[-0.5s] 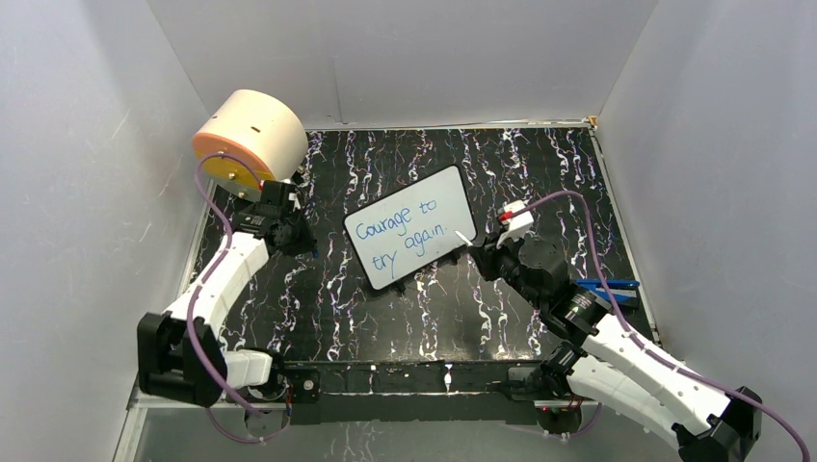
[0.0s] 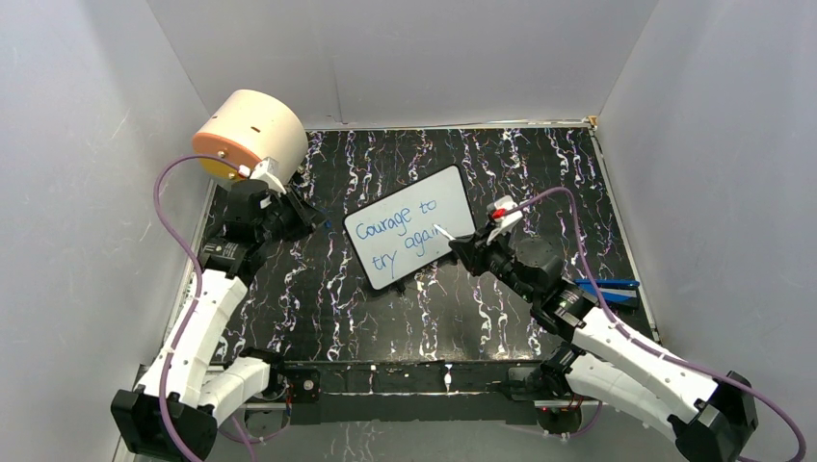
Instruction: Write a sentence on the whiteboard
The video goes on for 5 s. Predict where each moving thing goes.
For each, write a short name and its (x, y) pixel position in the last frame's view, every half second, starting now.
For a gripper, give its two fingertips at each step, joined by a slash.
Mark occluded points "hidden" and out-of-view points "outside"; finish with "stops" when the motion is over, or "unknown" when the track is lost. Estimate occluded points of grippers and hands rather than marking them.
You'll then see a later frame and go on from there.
white marker pen: (454, 240) (442, 233) (429, 226) (416, 218) (412, 218) (411, 219) (411, 219) (412, 215) (416, 214) (420, 213) (423, 219)
blue marker cap: (327, 225) (344, 215) (362, 205) (379, 195) (382, 197) (384, 198) (387, 199) (390, 198) (397, 195) (403, 196) (406, 202)
robot's left gripper: (323, 216)/(326, 215) (341, 198)/(343, 196) (364, 190)/(366, 188) (376, 191)/(378, 188) (379, 192)/(380, 190) (381, 193)/(382, 191) (383, 194)/(384, 192) (387, 195)/(388, 192) (397, 195)/(398, 193) (398, 203)/(400, 200) (387, 197)/(402, 193)
robot's right gripper: (451, 240)/(453, 238) (435, 225)/(437, 223) (423, 220)/(425, 218) (416, 219)/(419, 216) (414, 220)/(416, 218) (413, 222)/(415, 219) (412, 221)/(414, 219) (413, 216)/(416, 214) (413, 211)/(415, 209) (416, 217)/(418, 215) (427, 222)/(429, 221)

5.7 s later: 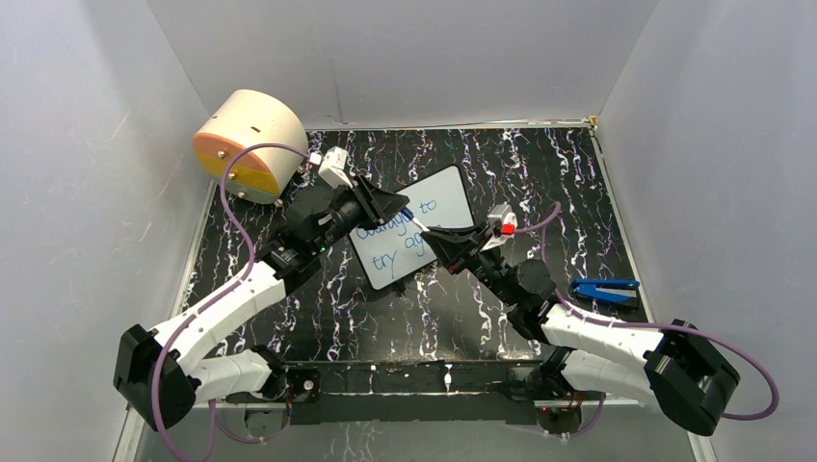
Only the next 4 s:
white marker pen: (425, 230) (425, 230) (425, 230) (477, 228) (527, 226) hidden (518, 262) stops
blue marker cap: (407, 213) (407, 213) (407, 213) (463, 211) (517, 211) (519, 240) stops
robot's left gripper: (402, 198)/(407, 197) (408, 200)/(410, 199) (409, 203)/(411, 202) (372, 211)/(386, 204) (298, 210)/(326, 201) (276, 222)/(306, 212) (275, 226)/(307, 219) (260, 230)/(293, 224) (253, 236)/(286, 231)
robot's right gripper: (423, 229)/(425, 227) (424, 229)/(426, 227) (423, 228)/(425, 226) (460, 211)/(462, 210) (518, 224)/(521, 225) (516, 250)/(522, 253) (513, 238)/(544, 253) (539, 223)/(576, 234) (545, 230)/(585, 237)

